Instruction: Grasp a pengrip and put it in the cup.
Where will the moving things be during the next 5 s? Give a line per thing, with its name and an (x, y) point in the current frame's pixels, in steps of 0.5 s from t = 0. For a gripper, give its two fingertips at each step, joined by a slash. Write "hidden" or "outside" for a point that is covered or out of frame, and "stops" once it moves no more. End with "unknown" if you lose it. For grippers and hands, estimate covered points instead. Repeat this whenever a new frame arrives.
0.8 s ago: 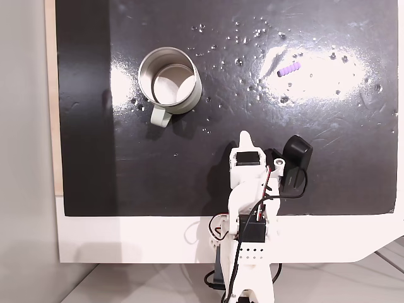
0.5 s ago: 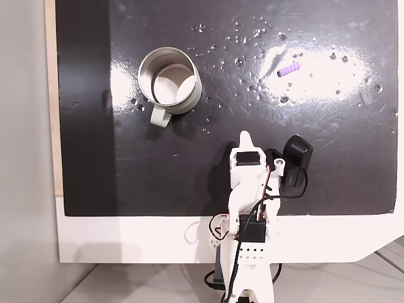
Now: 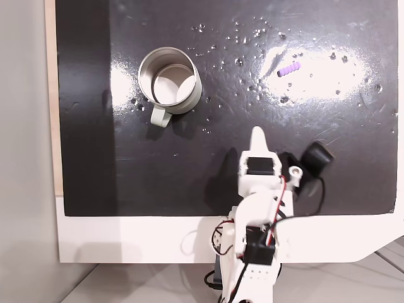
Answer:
gripper: (259, 134)/(259, 134) (340, 132)/(340, 132) (354, 81)/(354, 81) (315, 64)/(315, 62) (309, 68)/(310, 65) (309, 67)/(312, 55) (296, 78)/(298, 61) (298, 82)/(300, 66) (291, 83)/(291, 81) (302, 72)/(302, 71) (232, 66)/(231, 65)

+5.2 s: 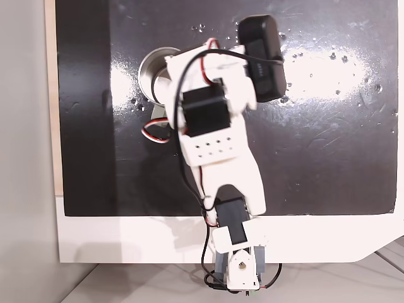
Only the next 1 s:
gripper: (199, 72)/(199, 71) (169, 75)/(168, 75) (161, 79)/(148, 52)

